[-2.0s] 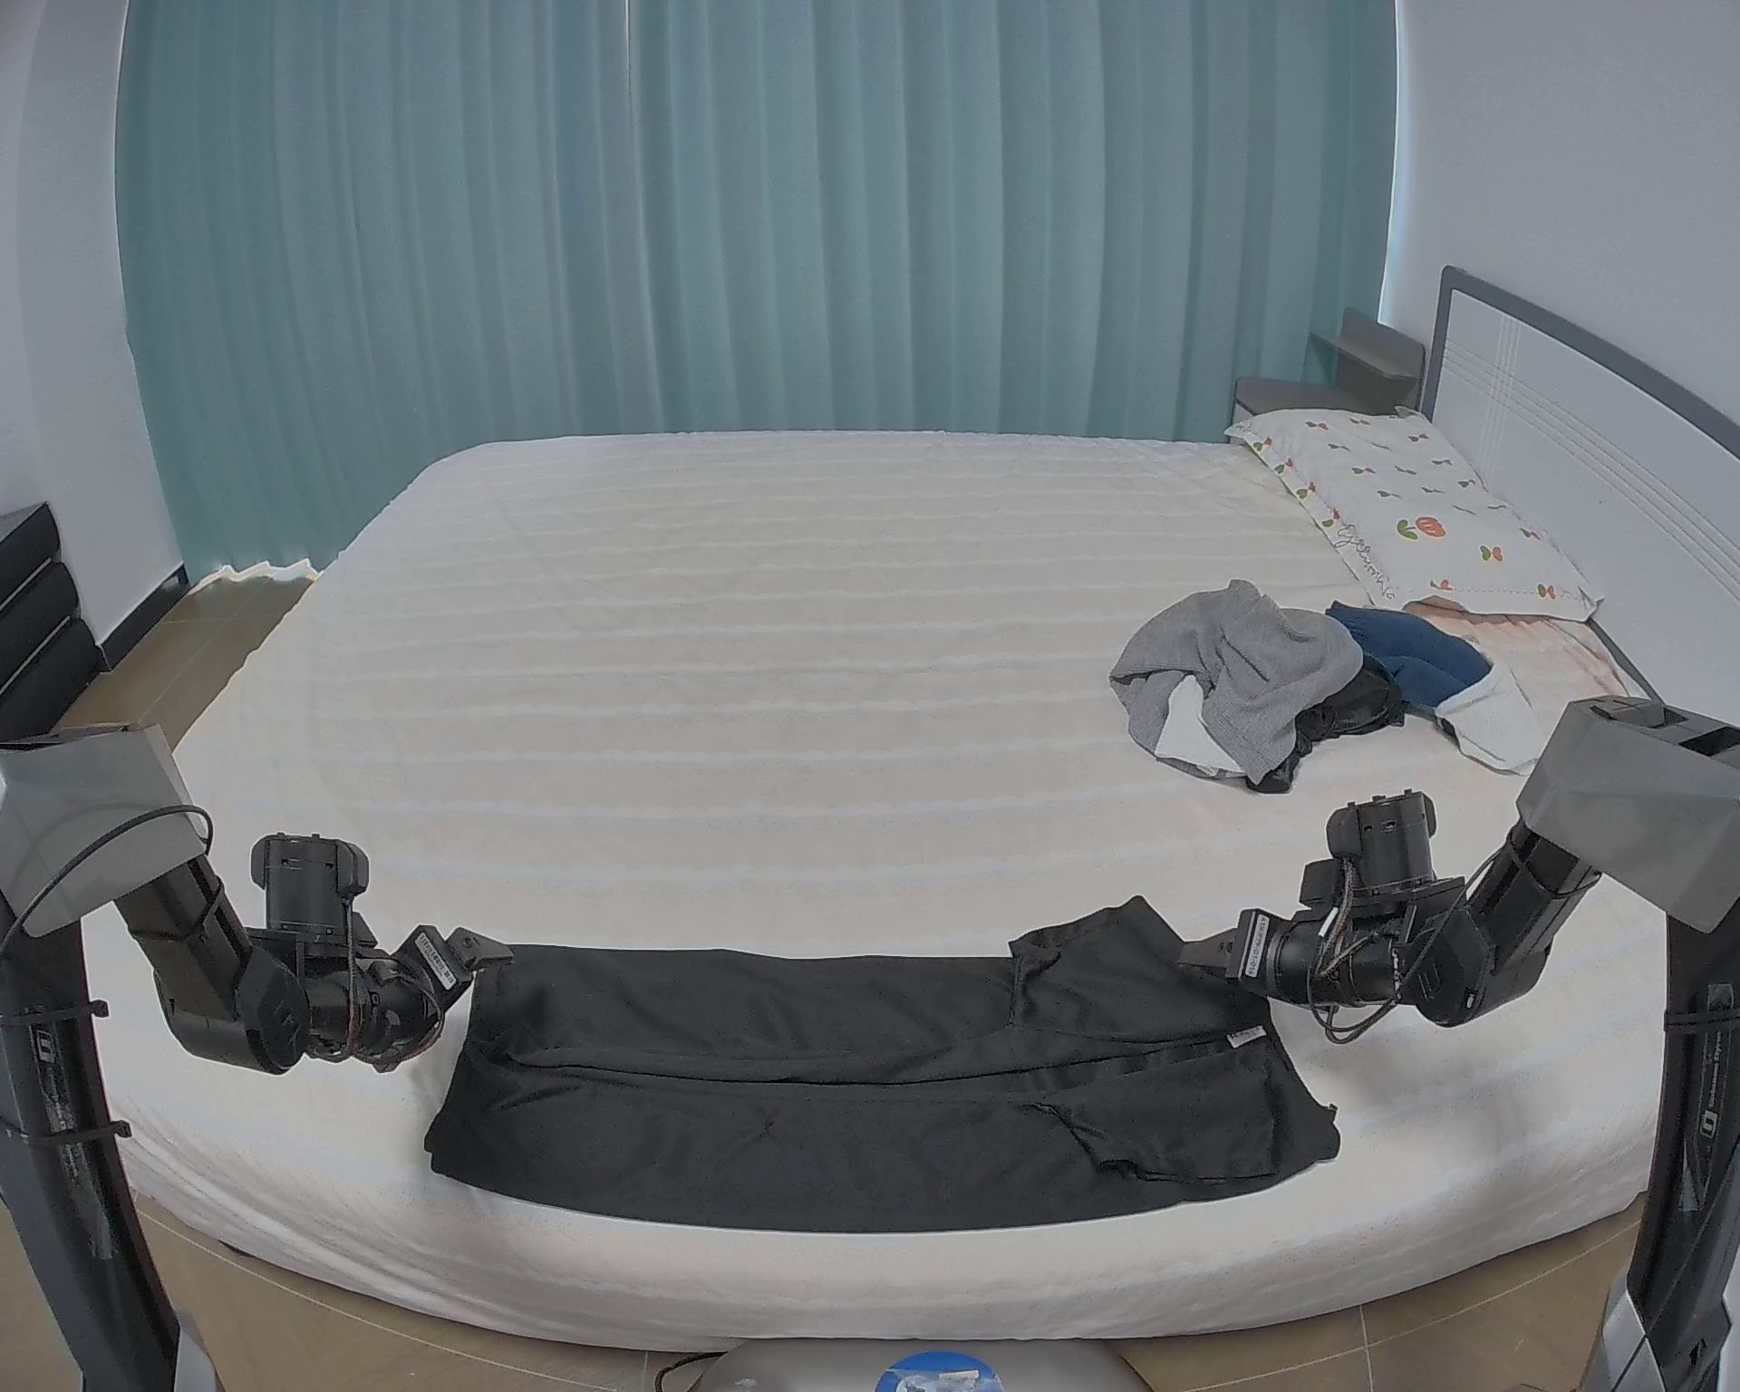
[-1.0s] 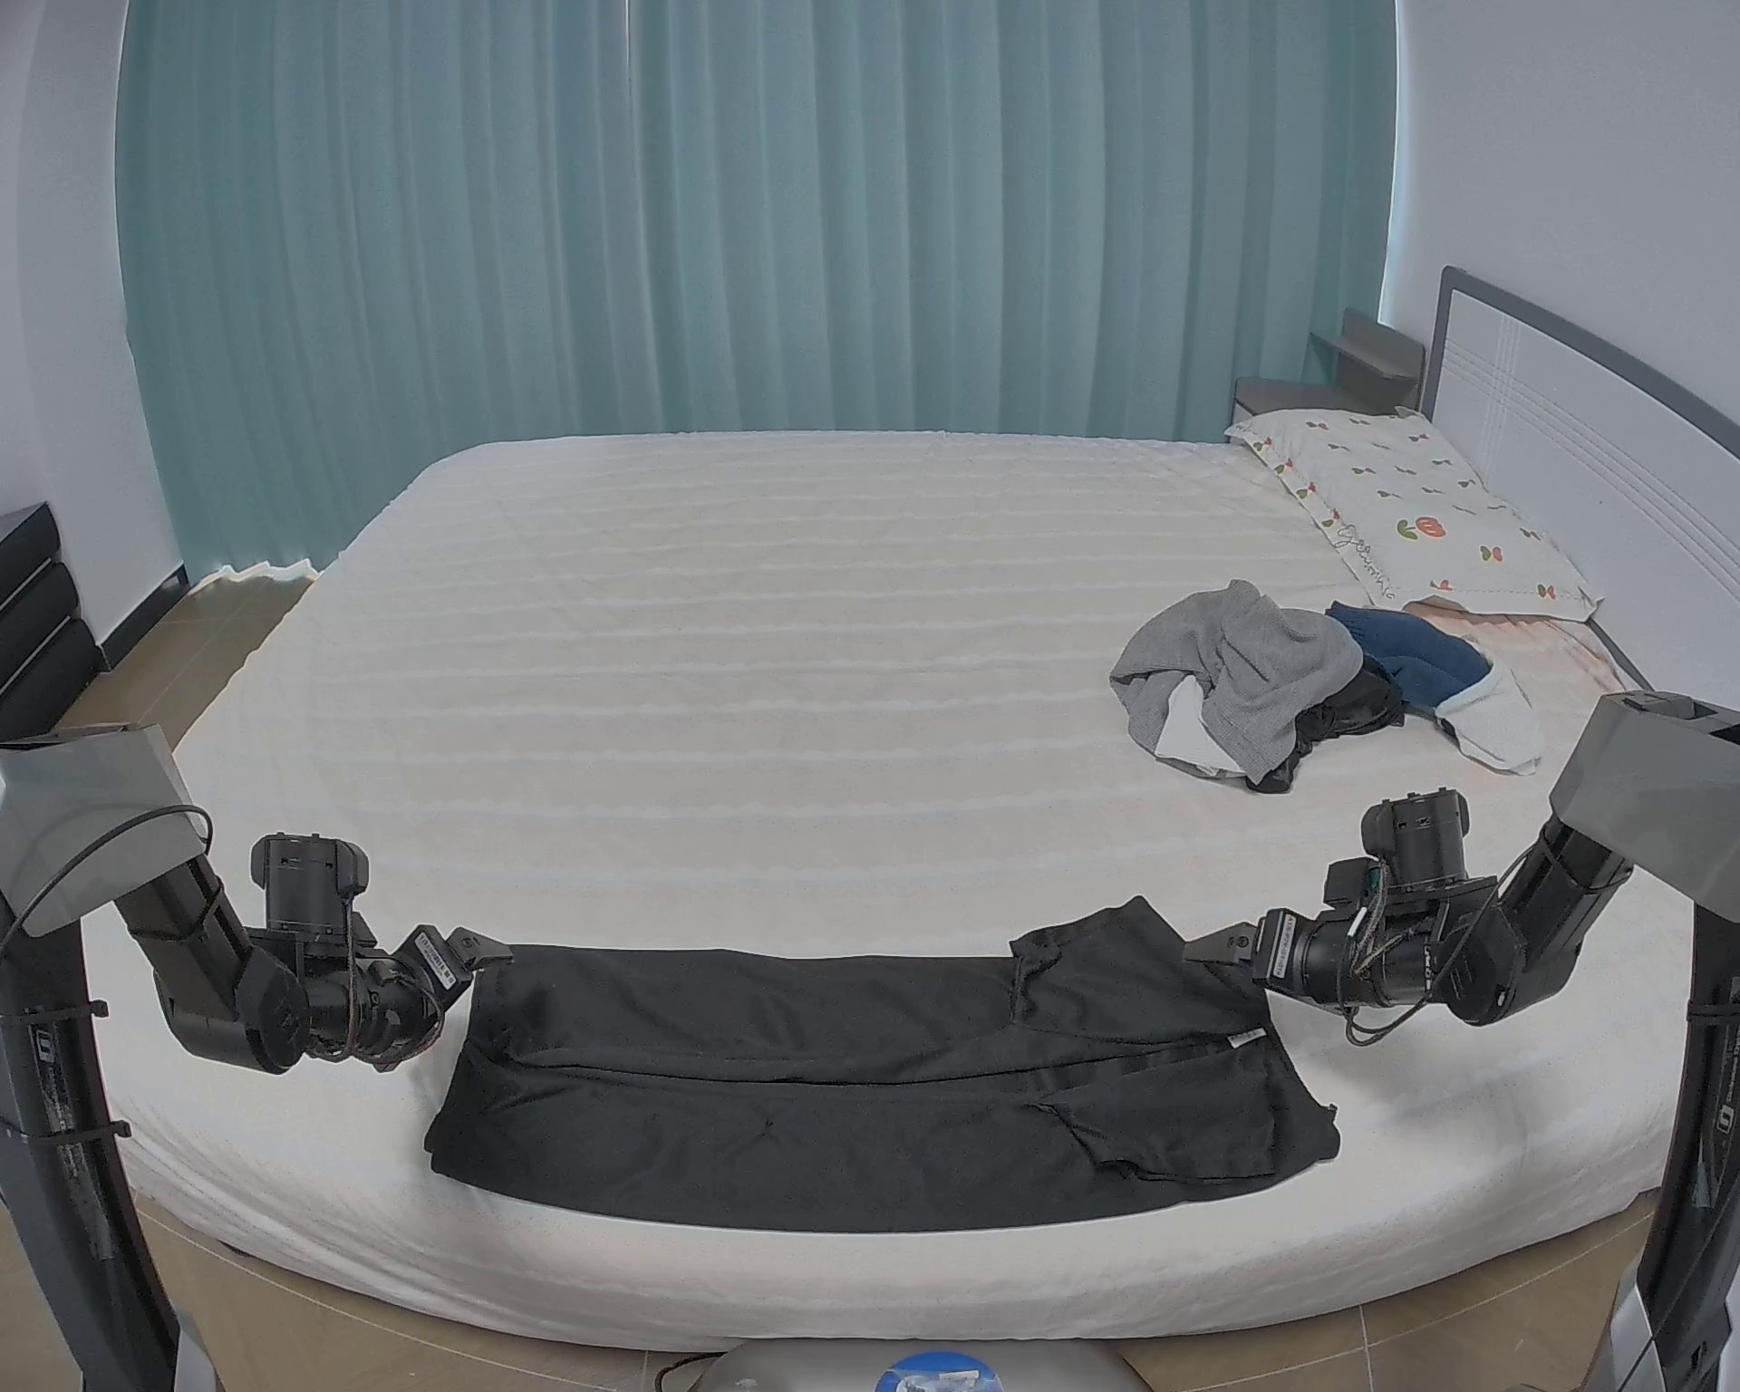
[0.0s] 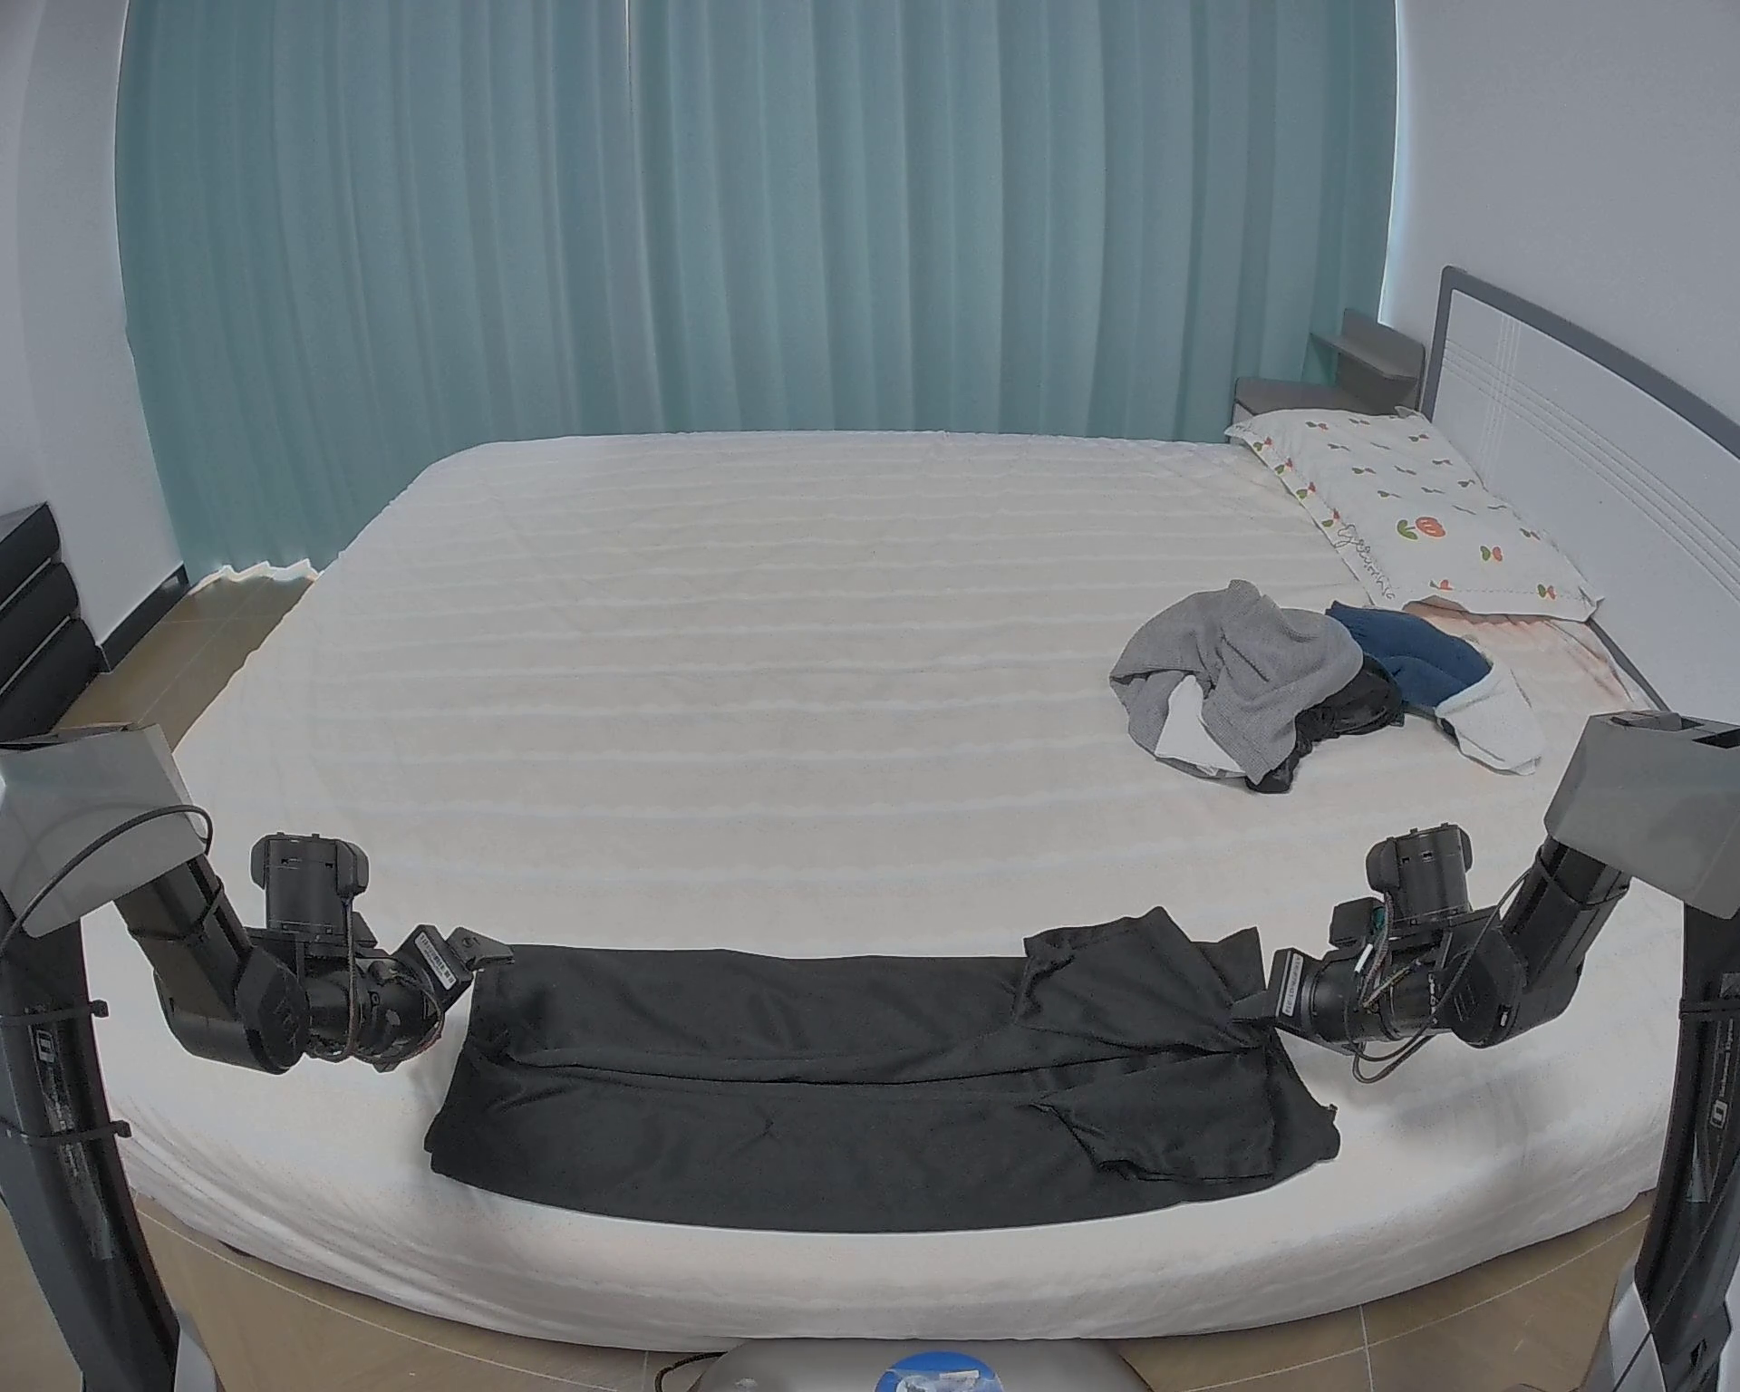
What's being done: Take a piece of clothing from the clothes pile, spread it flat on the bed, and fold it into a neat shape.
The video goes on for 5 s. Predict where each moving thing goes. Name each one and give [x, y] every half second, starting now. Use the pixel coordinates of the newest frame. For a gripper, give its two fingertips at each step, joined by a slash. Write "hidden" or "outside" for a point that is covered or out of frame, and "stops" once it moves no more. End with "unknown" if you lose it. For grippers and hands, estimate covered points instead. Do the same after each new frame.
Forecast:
robot's left gripper: [437, 1031]/[506, 958] [437, 1029]/[505, 953] [463, 1002]/[535, 926] [471, 961]/[543, 886] [470, 981]/[549, 917] [497, 960]/[506, 954] [490, 960]/[494, 956] [488, 960]/[492, 956] [489, 962]/[494, 958] [455, 996]/[530, 928] [436, 975]/[501, 892]
robot's right gripper: [1238, 1002]/[1243, 1004] [1253, 1029]/[1257, 1030] [1237, 1029]/[1281, 1044] [1234, 900]/[1300, 957] [1229, 895]/[1293, 951] [1226, 904]/[1290, 960] [1221, 909]/[1284, 964] [1212, 904]/[1266, 955] [1245, 933]/[1249, 936] [1233, 877]/[1293, 939] [1277, 897]/[1335, 973]

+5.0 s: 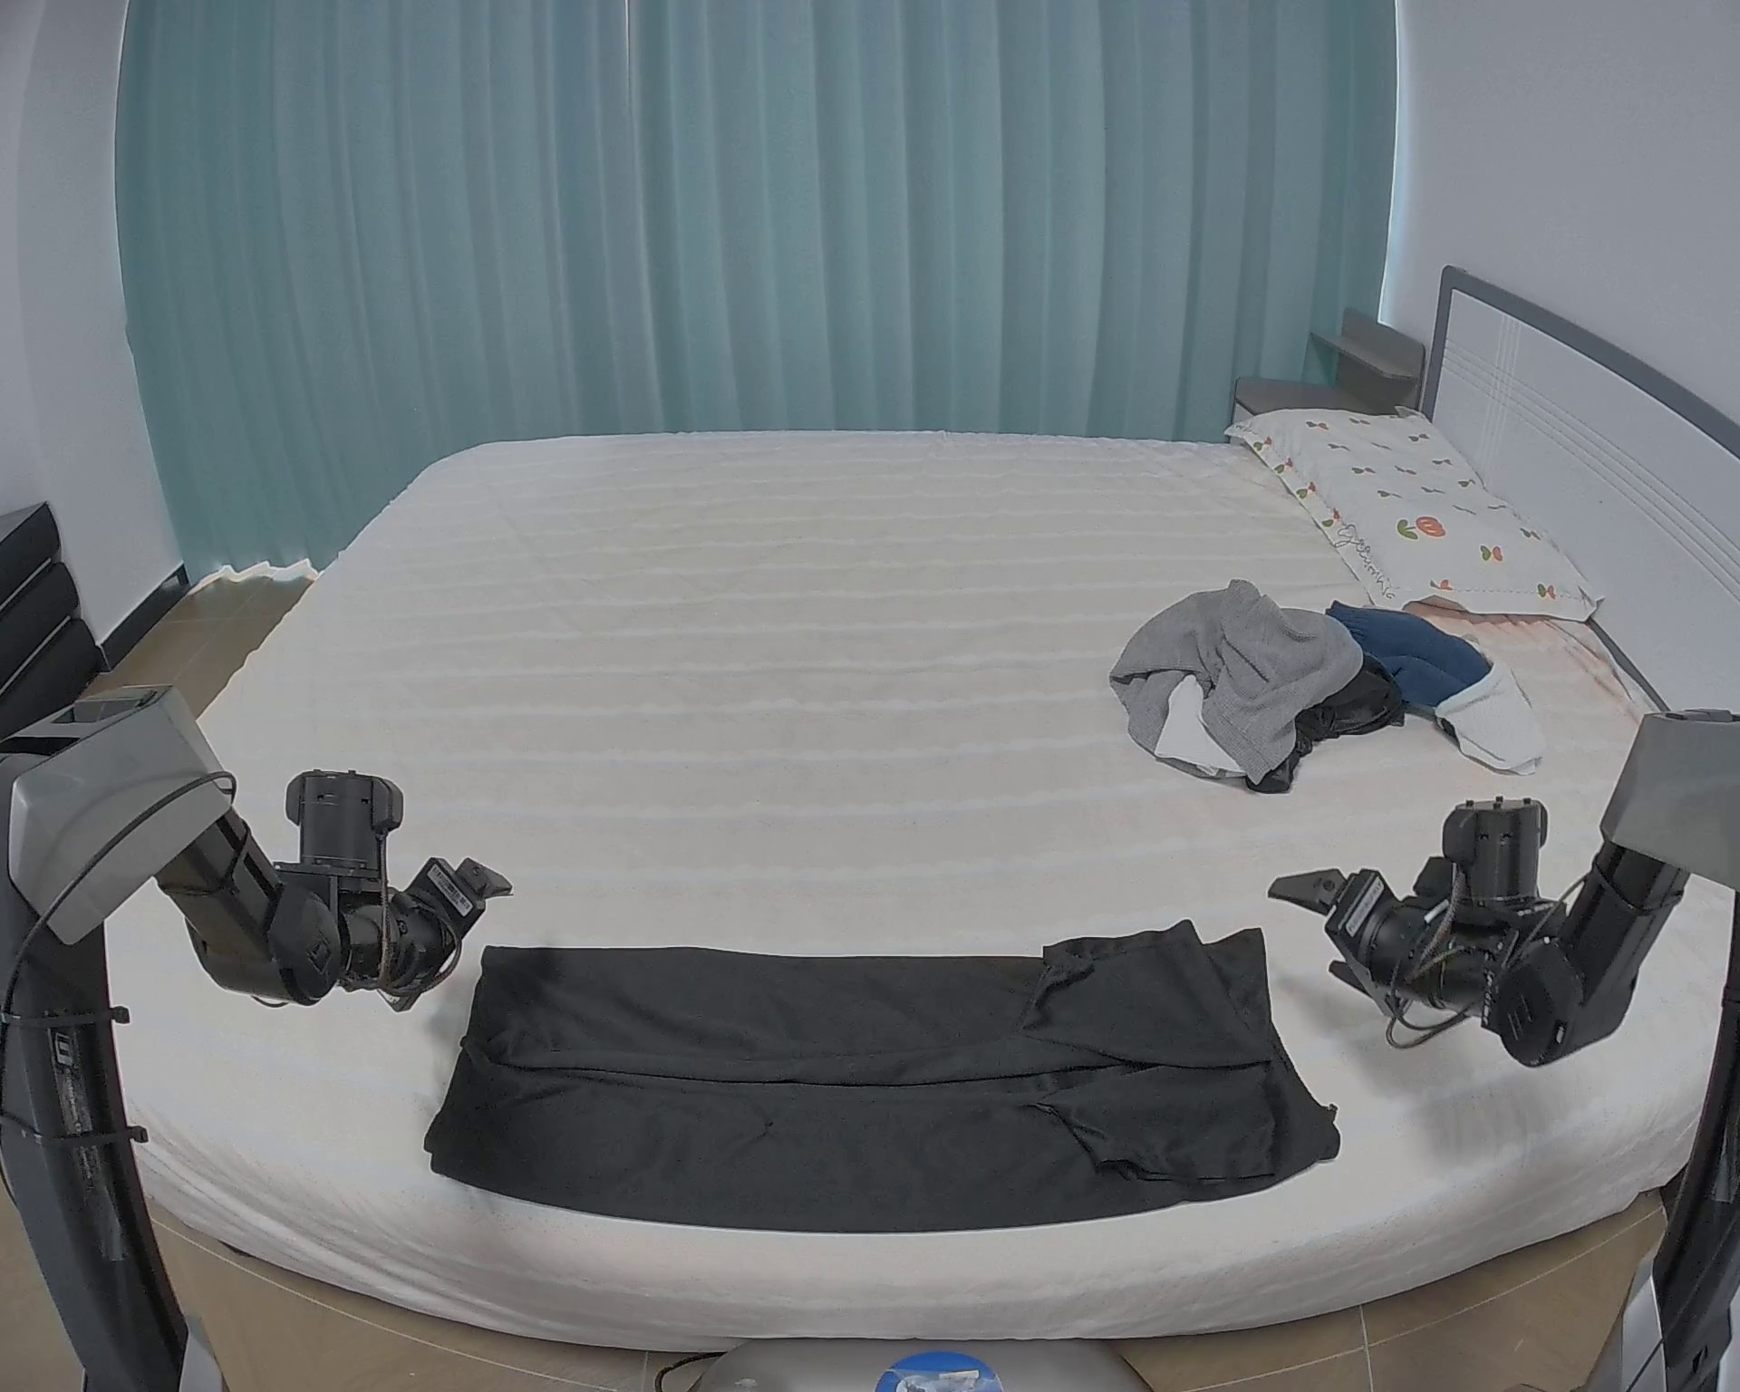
black garment: [892, 1082] [892, 1082] [883, 1043] [881, 1031] [881, 1030] [881, 1030] [881, 1030] [881, 1030] [883, 1039] [889, 1066] [892, 1087]
robot's left gripper: [436, 975]/[501, 892] [442, 1061]/[501, 965] [449, 1071]/[513, 978] [450, 1073]/[515, 980] [451, 1073]/[515, 981] [452, 1074]/[517, 982] [452, 1074]/[517, 983] [452, 1074]/[518, 984] [453, 1070]/[515, 975] [455, 1058]/[515, 962] [444, 1004]/[503, 907]
robot's right gripper: [1277, 897]/[1335, 973] [1228, 1018]/[1286, 1093] [1239, 1031]/[1301, 1094] [1221, 1028]/[1283, 1091] [1227, 997]/[1286, 1067] [1214, 1008]/[1275, 1074] [1225, 1055]/[1260, 1088] [1260, 1075]/[1263, 1079] [1266, 993]/[1317, 1068] [1314, 962]/[1354, 1043] [1309, 977]/[1348, 1058]

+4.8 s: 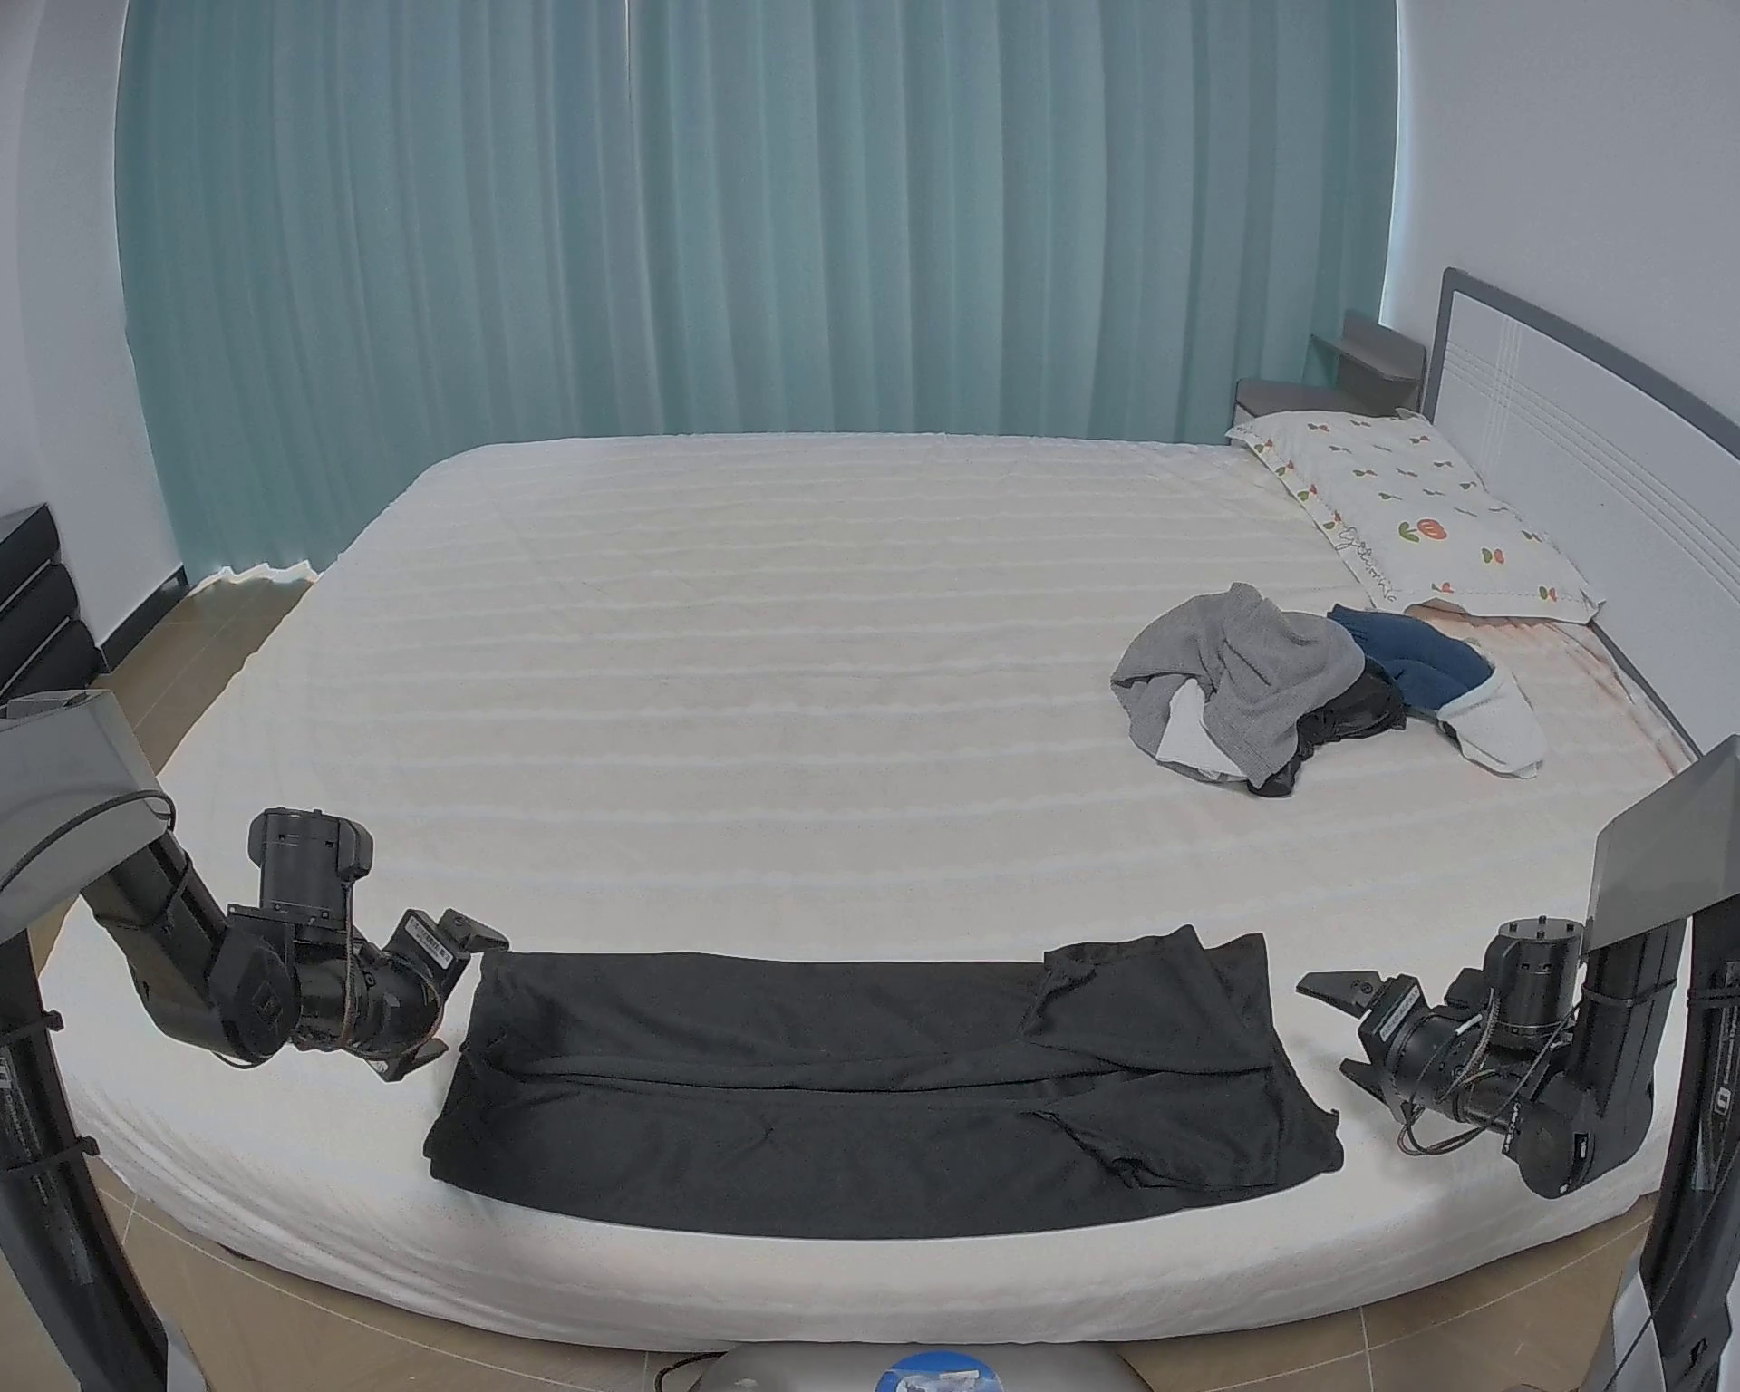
black garment: [892, 1087] [892, 1086] [892, 1085] [892, 1085] [892, 1085] [891, 1085] [889, 1085] [894, 1080] [916, 1063] [916, 1061] [885, 1062]
robot's left gripper: [444, 1041]/[503, 943] [446, 957]/[518, 875] [468, 1024]/[556, 972] [463, 1045]/[556, 1005] [468, 1061]/[563, 1026] [508, 1046]/[515, 1043] [496, 1042]/[503, 1039] [496, 1035]/[504, 1032] [520, 1023]/[527, 1019] [556, 1003]/[564, 999] [605, 992]/[614, 988]

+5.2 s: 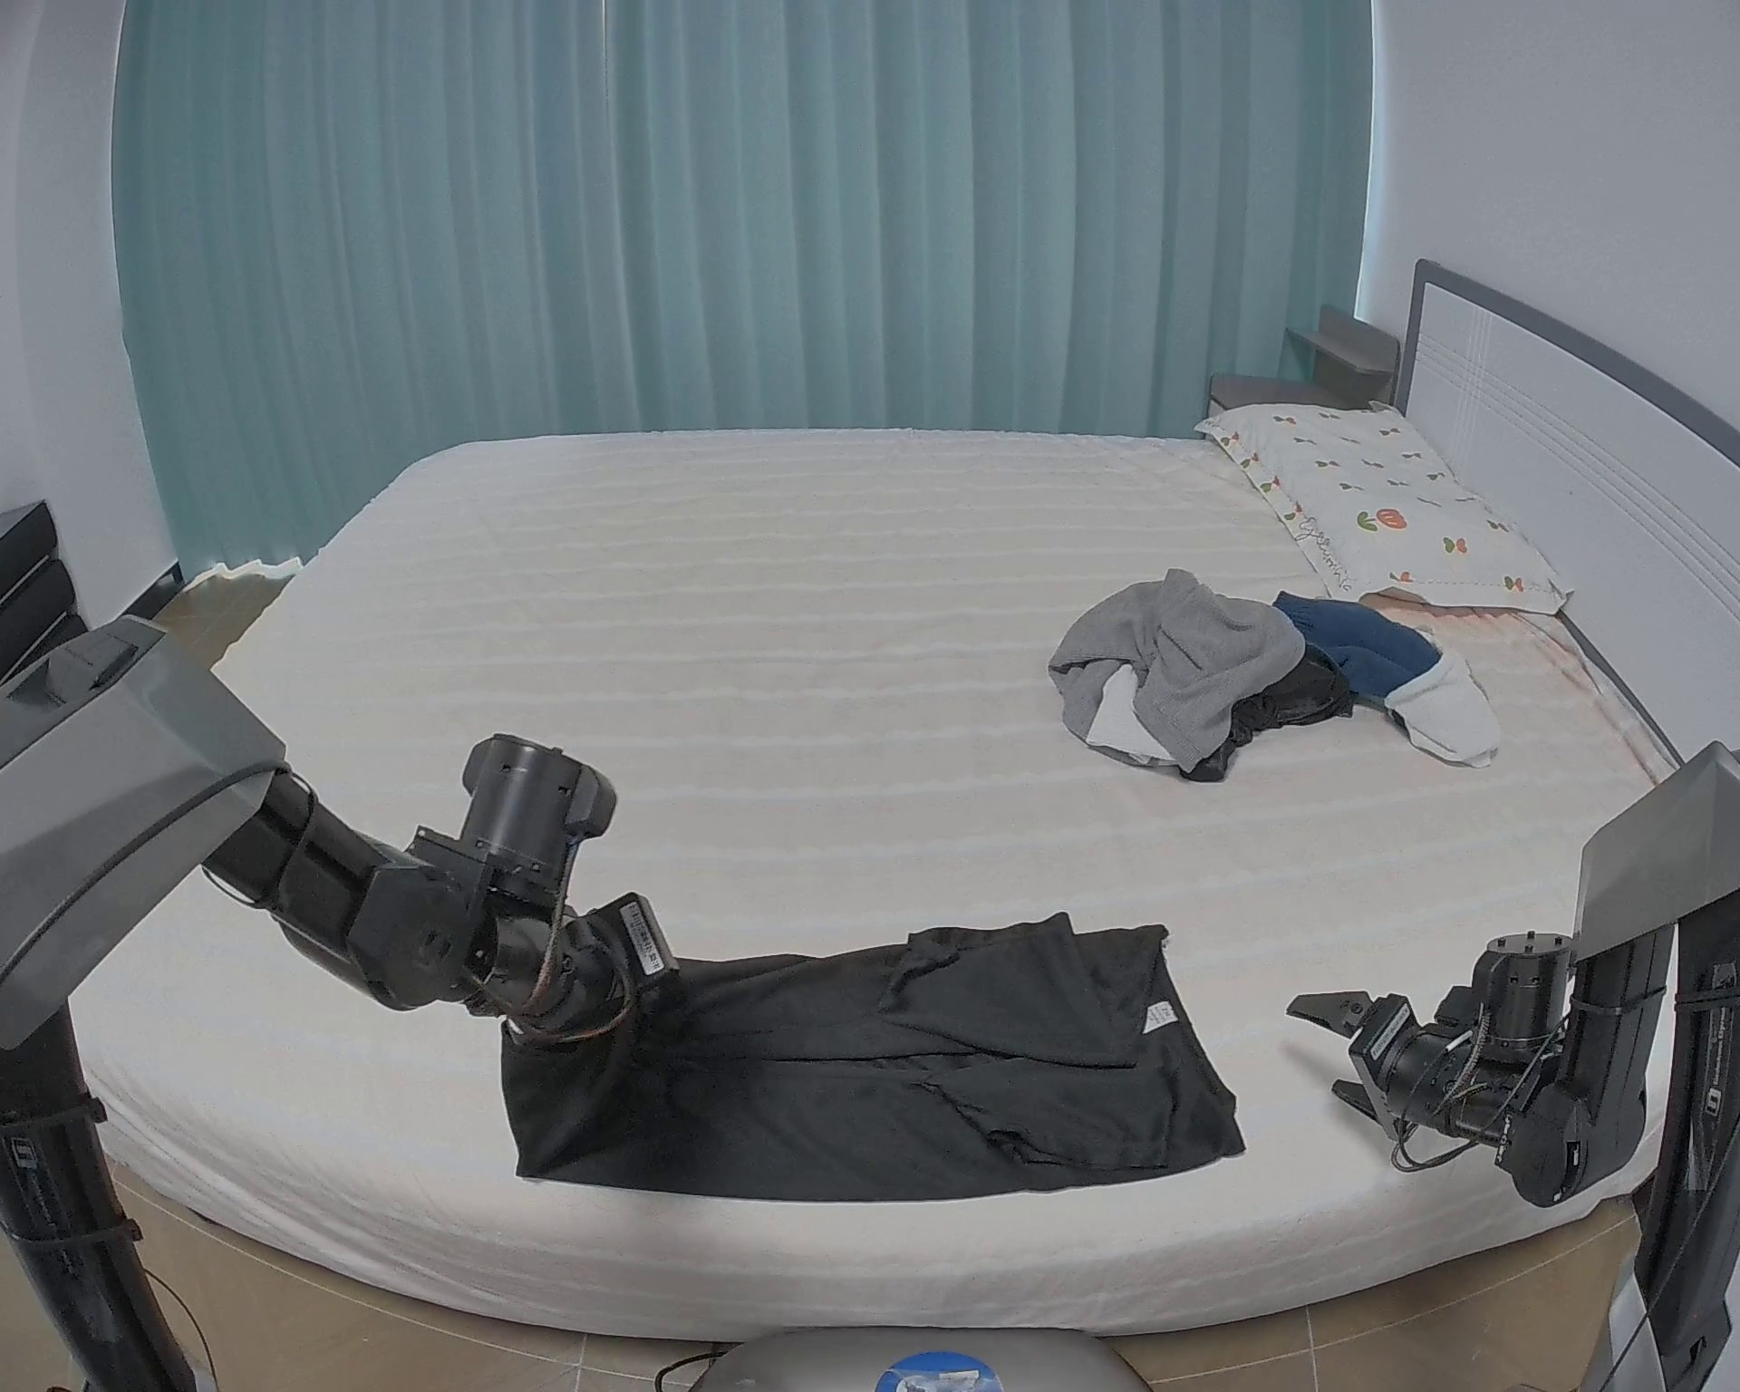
black garment: [865, 1063] [805, 1063] [723, 1068] [710, 1074] [696, 1079] [696, 1077] [698, 1060] [700, 1036] [741, 1034] [848, 1036] [954, 1039]
robot's left gripper: [642, 983]/[651, 978] [722, 953]/[732, 948] [793, 959]/[803, 955] [822, 989]/[838, 980] [737, 1069]/[863, 1011] [636, 1061]/[730, 966] [582, 1063]/[662, 963] [584, 1054]/[668, 957] [561, 1037]/[637, 936] stops
robot's right gripper: [1301, 994]/[1342, 1073] [1301, 995]/[1342, 1074] [1300, 996]/[1341, 1074] [1298, 1000]/[1341, 1077] [1298, 1001]/[1341, 1078] [1298, 1002]/[1341, 1079] [1298, 1001]/[1341, 1078] [1298, 1002]/[1341, 1079] [1285, 1001]/[1333, 1076] [1214, 1012]/[1298, 1054] [1099, 987]/[1211, 1016]

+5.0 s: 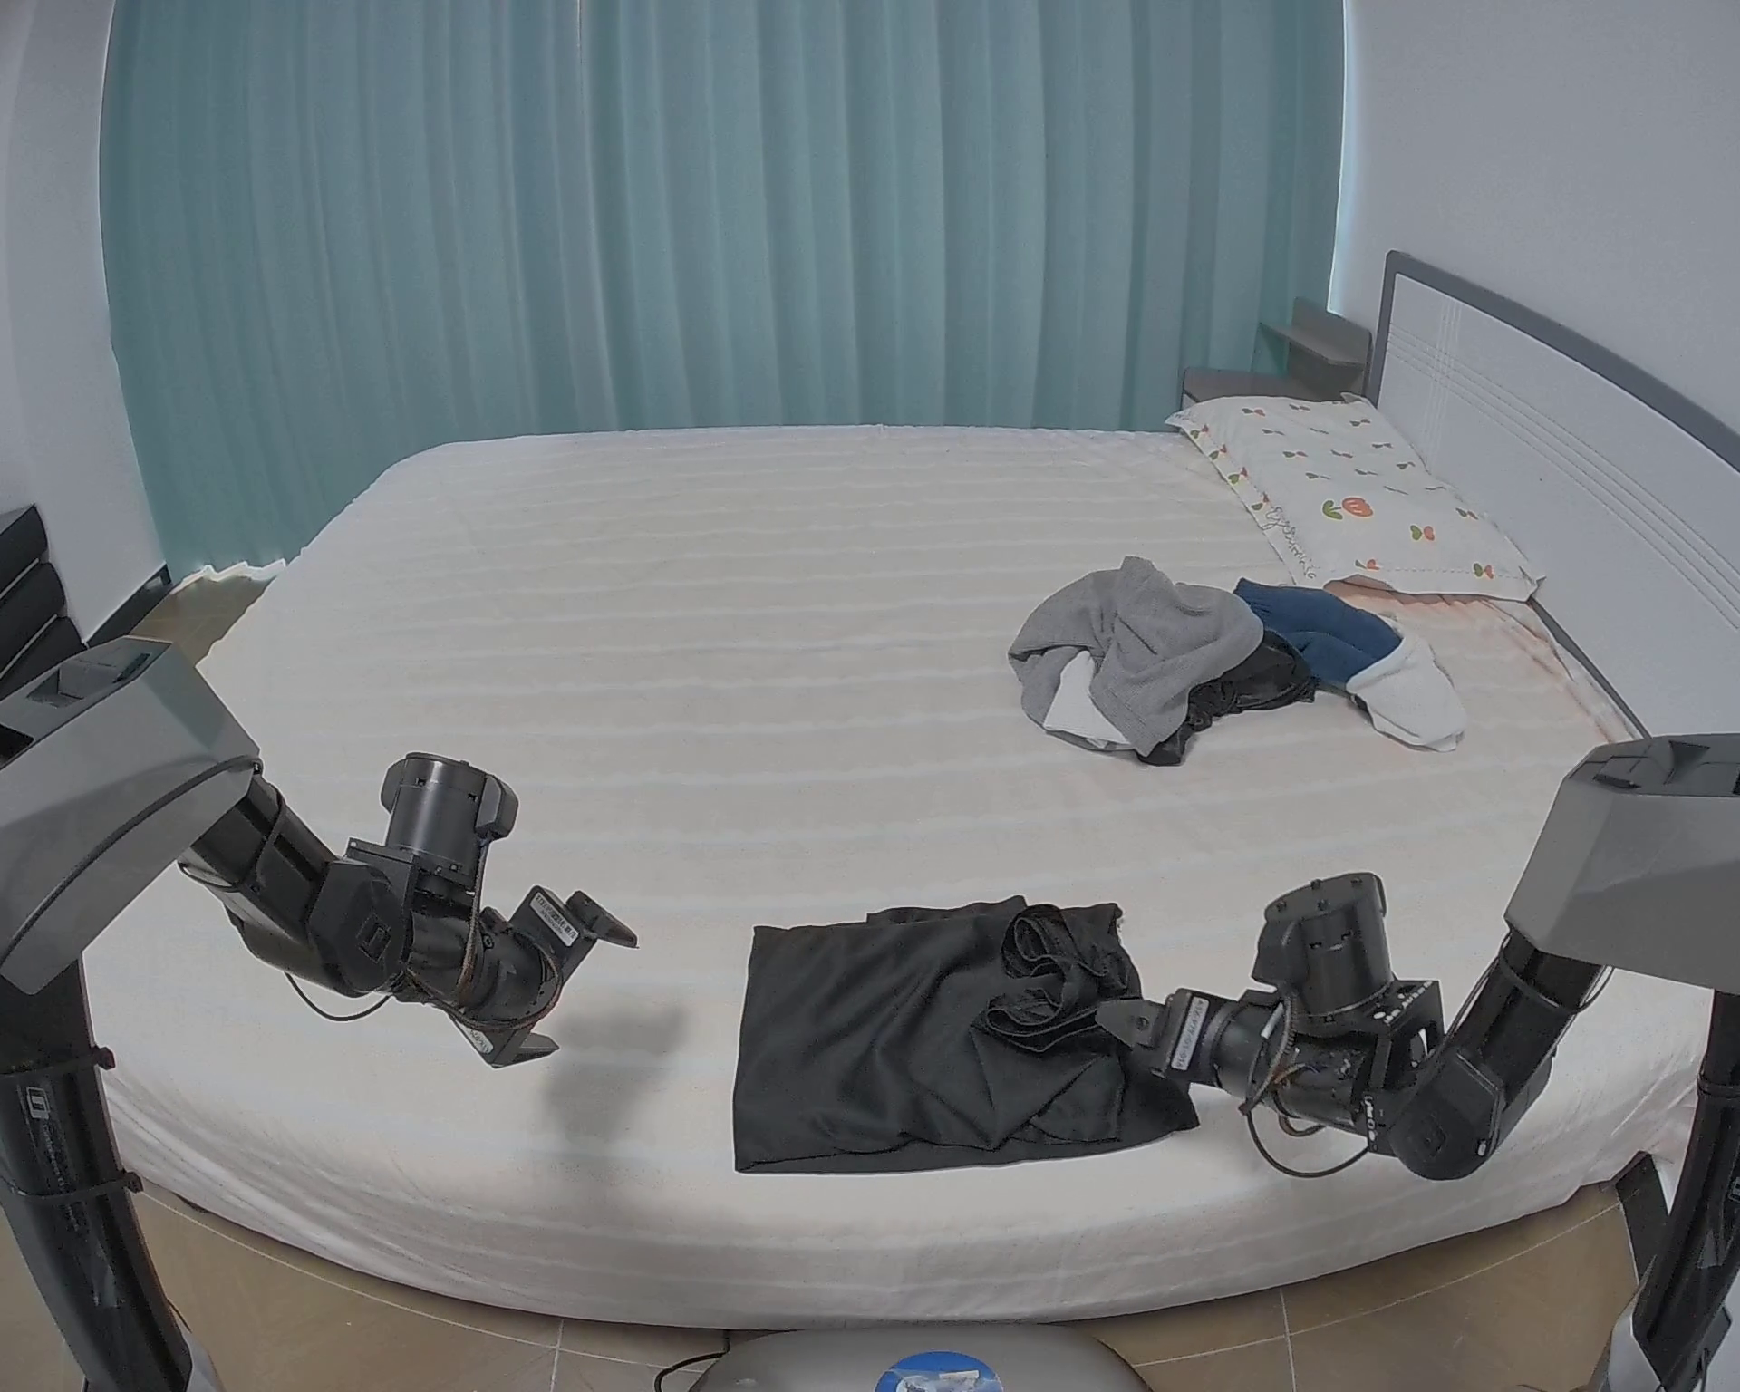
robot's right gripper: [1099, 987]/[1211, 1016] [1017, 983]/[1138, 1014] [1036, 959]/[1159, 998] [985, 885]/[1103, 933] [917, 926]/[1029, 974] [1015, 888]/[1117, 939] [1091, 853]/[1187, 910] [1049, 893]/[1161, 920] [998, 978]/[1111, 953] [1088, 1006]/[1095, 1005] [1153, 1052]/[1159, 1050]

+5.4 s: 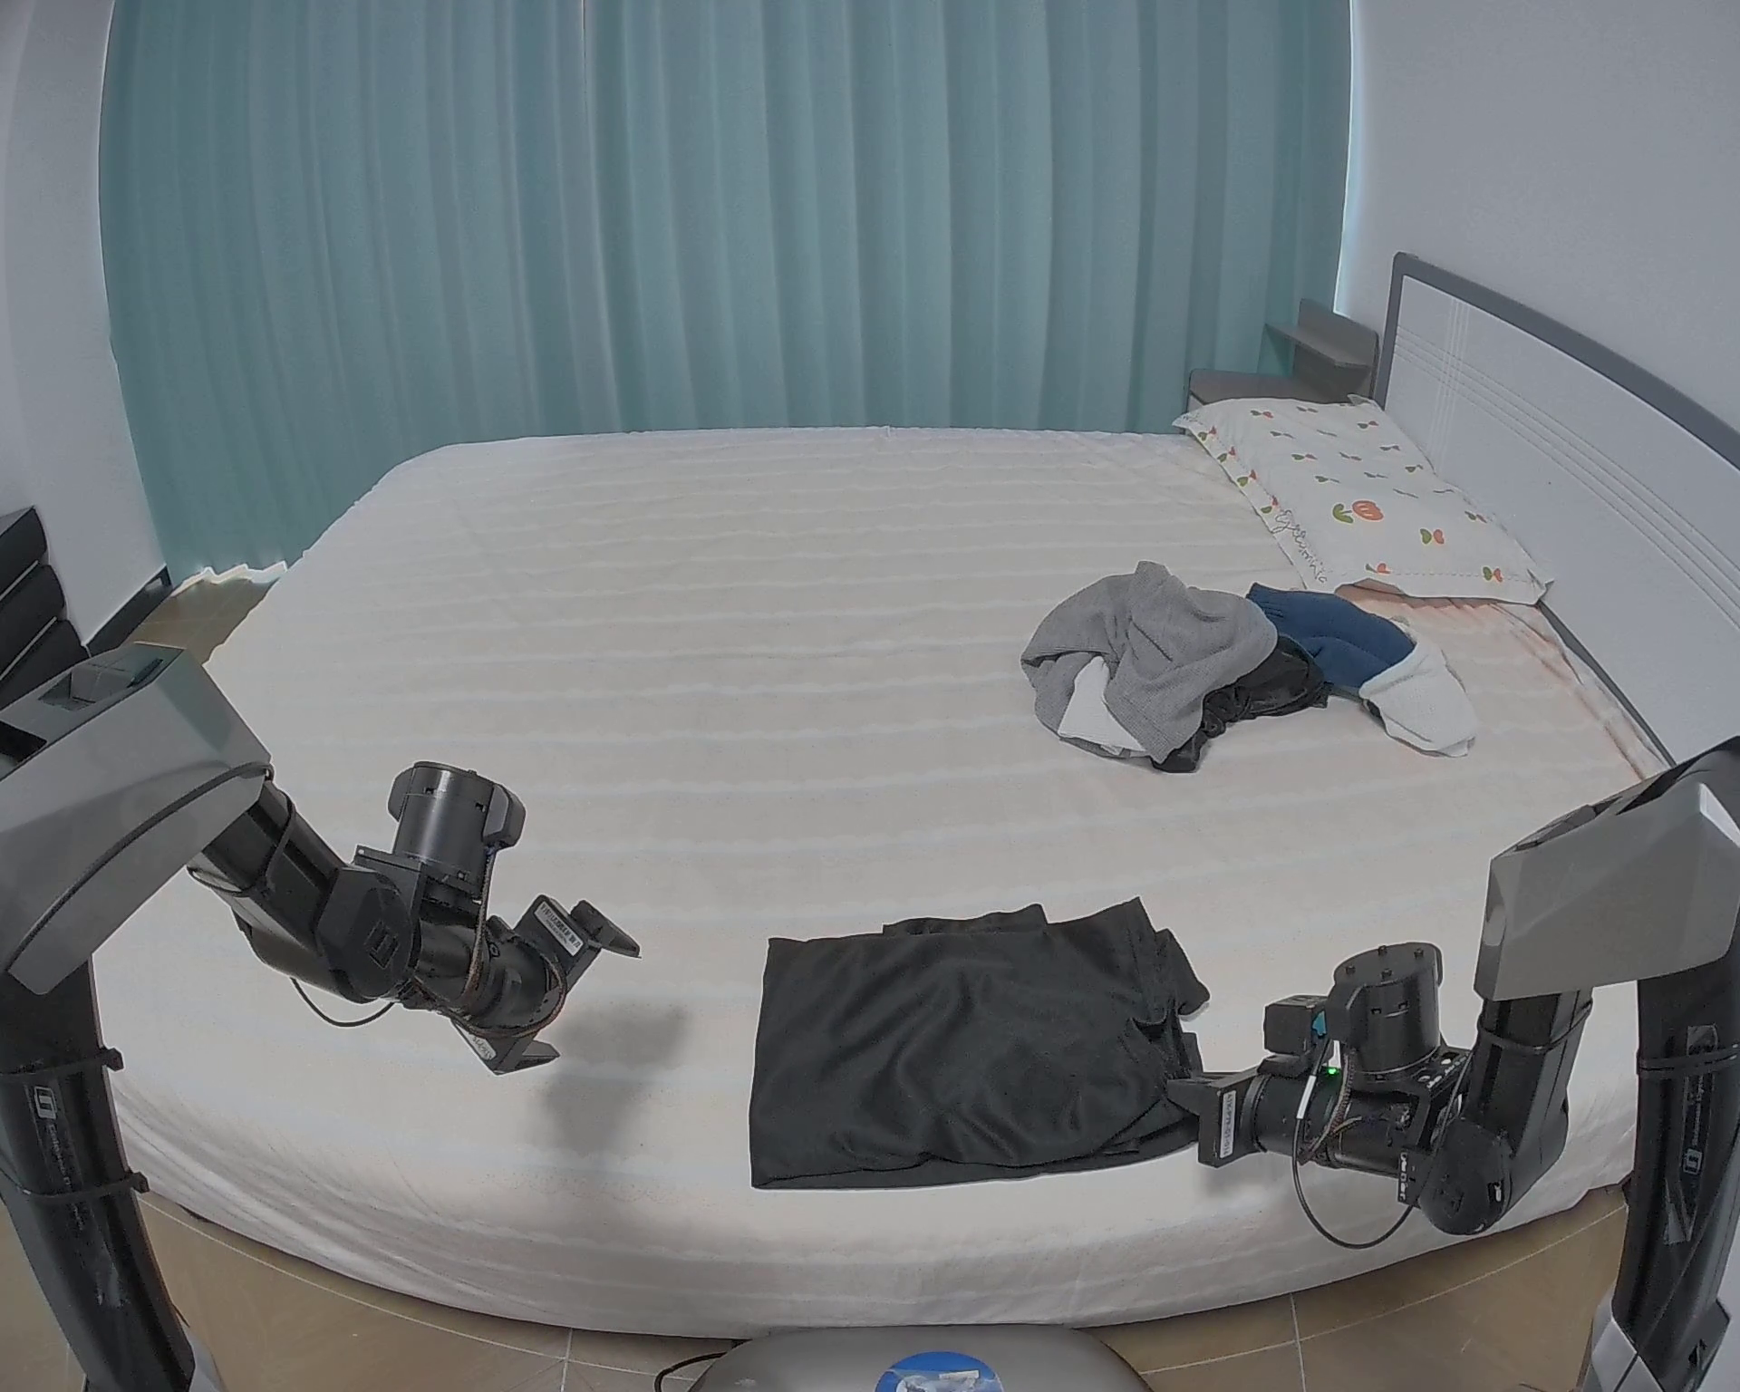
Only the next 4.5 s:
black garment: [976, 1047] [976, 1047] [976, 1047] [976, 1047] [977, 1047] [979, 1049] [979, 1056] [982, 1084] stops
robot's right gripper: [1172, 1078]/[1189, 1073] [1165, 1076]/[1260, 1060] [1129, 1030]/[1211, 1044] [1112, 1059]/[1155, 1063] [1173, 1101]/[1177, 1101] [1160, 1086]/[1231, 1087] [1169, 870]/[1227, 918] [1132, 870]/[1187, 918] [1106, 913]/[1163, 958] [1157, 930]/[1160, 932]

